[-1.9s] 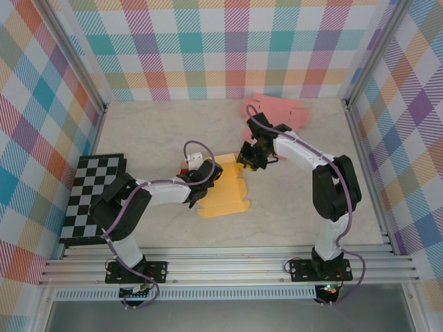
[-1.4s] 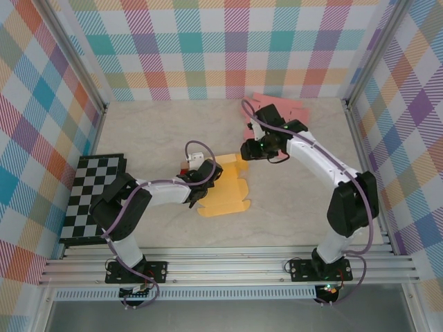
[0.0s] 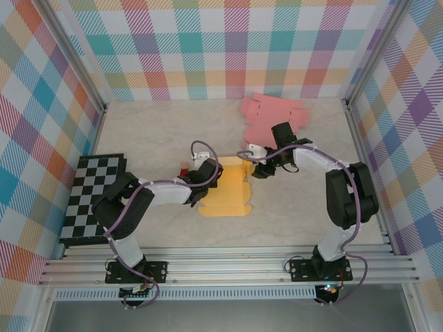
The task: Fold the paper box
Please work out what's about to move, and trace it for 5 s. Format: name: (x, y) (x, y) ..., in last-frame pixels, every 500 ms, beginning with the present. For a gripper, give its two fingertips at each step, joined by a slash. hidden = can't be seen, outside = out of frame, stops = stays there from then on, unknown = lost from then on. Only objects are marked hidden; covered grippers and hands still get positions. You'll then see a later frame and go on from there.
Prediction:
yellow paper box: (224, 186) (224, 185) (226, 183) (228, 182) (232, 182) stops
robot's left gripper: (205, 172)/(206, 172) (206, 172)/(206, 172) (205, 171)/(206, 171) (206, 172)/(207, 172) (209, 175)/(210, 175) (213, 175)/(214, 174) (215, 173)/(216, 172) (212, 176)/(213, 175) stops
robot's right gripper: (250, 173)/(251, 163) (246, 169)/(248, 161) (242, 167)/(245, 162) (238, 163)/(243, 159) (239, 164)/(245, 160) (247, 157)/(249, 156) (251, 155)/(255, 154) (244, 156)/(253, 153) (246, 156)/(254, 152) (244, 167)/(251, 164) (247, 163)/(250, 162)

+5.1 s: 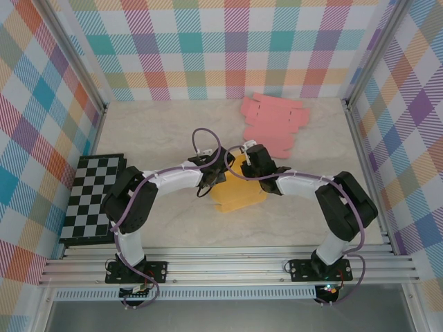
robot's left gripper: (211, 176)/(212, 176) (212, 176)/(213, 176) (213, 175)/(214, 175) (209, 176)/(210, 176) (208, 172)/(209, 172) (211, 170)/(212, 171) (211, 172)/(212, 172) (211, 174)/(221, 175) (211, 166)/(222, 167) (210, 165)/(216, 164) (213, 170)/(215, 169)
robot's right gripper: (247, 162)/(249, 161) (247, 158)/(248, 158) (249, 155)/(250, 155) (244, 160)/(254, 157) (249, 153)/(260, 152) (248, 163)/(256, 164) (249, 165)/(255, 165) stops

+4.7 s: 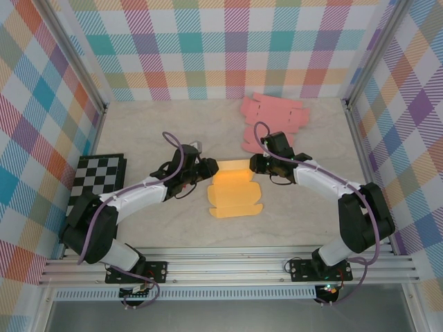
yellow paper box: (234, 189) (234, 190) (234, 189) (233, 186) (236, 183) (237, 180) (228, 190) (226, 193) (224, 196) stops
robot's left gripper: (212, 167)/(216, 165) (211, 170)/(214, 169) (195, 201)/(204, 198) (203, 215)/(213, 211) (210, 206)/(214, 204) (213, 184)/(213, 184) (203, 179)/(203, 179) (200, 183)/(200, 183) (200, 180)/(200, 180) (201, 181)/(201, 181) (203, 182)/(203, 182)
robot's right gripper: (252, 164)/(257, 165) (252, 165)/(257, 166) (253, 165)/(259, 166) (254, 165)/(260, 166) (255, 165)/(261, 166) (252, 156)/(268, 155) (237, 154)/(239, 132) (221, 175)/(217, 158) (220, 184)/(215, 169) (215, 187)/(212, 175) (217, 196)/(216, 186)

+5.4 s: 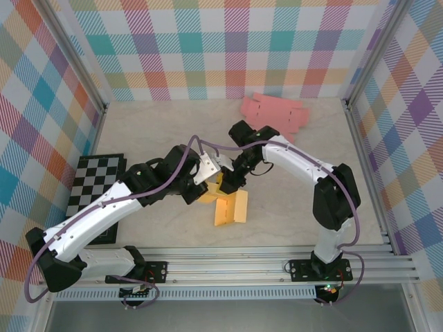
yellow paper box: (225, 200) (224, 204) (228, 194) (223, 189) (219, 184) (217, 186) (216, 192) (211, 197) (210, 198) (208, 200) (209, 202)
robot's left gripper: (204, 183)/(204, 183) (192, 175)/(201, 186) (154, 164)/(176, 163) (181, 165)/(200, 155) (193, 172)/(210, 163) (197, 172)/(206, 166) (201, 181)/(211, 176) (196, 185)/(206, 181) (192, 187)/(204, 183) (182, 193)/(199, 188) (175, 205)/(192, 201)
robot's right gripper: (218, 193)/(217, 188) (221, 190)/(220, 188) (224, 180)/(224, 179) (224, 173)/(224, 171) (222, 173)/(222, 172) (221, 177)/(221, 176) (229, 193)/(230, 181) (235, 196)/(238, 183) (223, 181)/(235, 177) (227, 193)/(240, 192) (229, 195)/(242, 194)

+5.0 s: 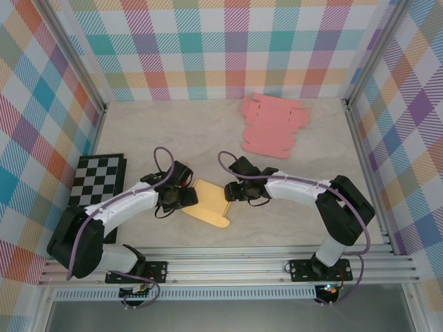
yellow paper box: (209, 202) (210, 197) (210, 197) (209, 199) (209, 199) (210, 198) (210, 198) (209, 197) (209, 197) (214, 192) (217, 191)
robot's left gripper: (175, 205)/(192, 200) (178, 203)/(199, 196) (188, 197)/(208, 185) (185, 205)/(205, 193) (187, 205)/(205, 192) (189, 204)/(205, 192) (190, 205)/(205, 191) (189, 207)/(204, 191) (186, 206)/(204, 191) (191, 193)/(212, 185) (197, 183)/(217, 180)
robot's right gripper: (229, 195)/(242, 194) (227, 185)/(239, 182) (225, 185)/(238, 181) (226, 188)/(239, 184) (224, 193)/(237, 190) (221, 209)/(231, 207) (203, 209)/(206, 209) (199, 216)/(201, 216) (201, 213)/(204, 213) (240, 173)/(250, 174) (229, 179)/(237, 179)

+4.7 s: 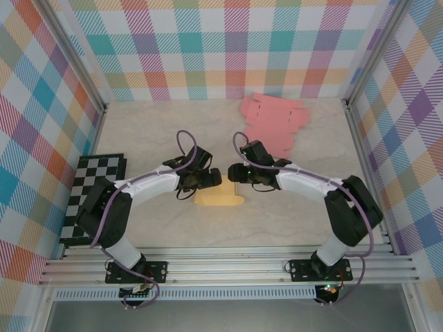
robot's left gripper: (196, 184)/(216, 180) (193, 183)/(216, 178) (186, 192)/(209, 184) (192, 200)/(213, 187) (192, 206)/(213, 193) (189, 201)/(211, 191) (194, 194)/(216, 185) (195, 200)/(217, 190) (198, 198)/(219, 189) stops
robot's right gripper: (231, 174)/(241, 175) (230, 183)/(238, 184) (231, 188)/(242, 189) (233, 190)/(243, 191) (233, 190)/(243, 191) (233, 190)/(244, 191) (233, 190)/(244, 191) (234, 190)/(245, 191) (239, 189)/(251, 190) (230, 208)/(241, 209) (227, 209)/(237, 211)

